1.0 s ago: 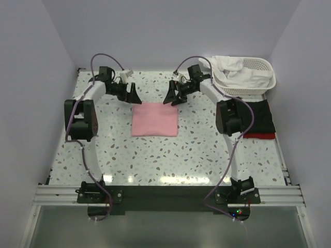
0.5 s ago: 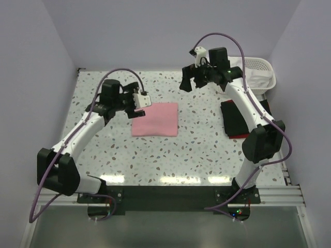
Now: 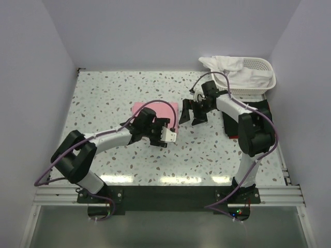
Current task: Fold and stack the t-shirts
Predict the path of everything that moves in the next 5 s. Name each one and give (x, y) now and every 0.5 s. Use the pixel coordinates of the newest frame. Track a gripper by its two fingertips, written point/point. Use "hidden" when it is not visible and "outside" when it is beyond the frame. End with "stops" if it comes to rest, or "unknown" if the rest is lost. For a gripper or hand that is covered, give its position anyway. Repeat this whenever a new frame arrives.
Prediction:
pink folded t-shirt: (155, 119) (155, 119) (155, 119) (156, 119) (162, 121) (181, 121) (217, 114) (231, 110) (238, 112) (245, 114) (248, 116)
robot's left gripper: (167, 126)/(165, 141) (173, 132)/(173, 137) (175, 132)/(175, 132) (177, 128)/(177, 128) (178, 125)/(178, 127) (164, 107)/(171, 124) (157, 109)/(164, 125) (157, 111)/(164, 126) (156, 110)/(163, 126) (155, 110)/(162, 125) (154, 106)/(162, 121)
robot's right gripper: (179, 123)/(191, 124) (176, 124)/(188, 129) (174, 120)/(184, 129) (170, 116)/(176, 126) (170, 119)/(170, 119) (190, 116)/(191, 116) (223, 106)/(224, 106) (235, 101)/(236, 101) (246, 101)/(247, 101) (260, 108)/(260, 108) (260, 114)/(265, 114)

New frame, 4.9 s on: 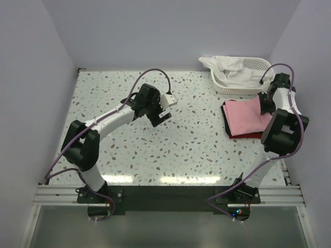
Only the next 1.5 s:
robot's left gripper: (155, 106)/(162, 121) (137, 96)/(148, 105) (113, 96)/(126, 99) (116, 118)/(129, 125)
robot's right gripper: (261, 114)/(264, 114) (258, 103)/(276, 102) (196, 104)/(209, 99) (188, 125)/(200, 119)

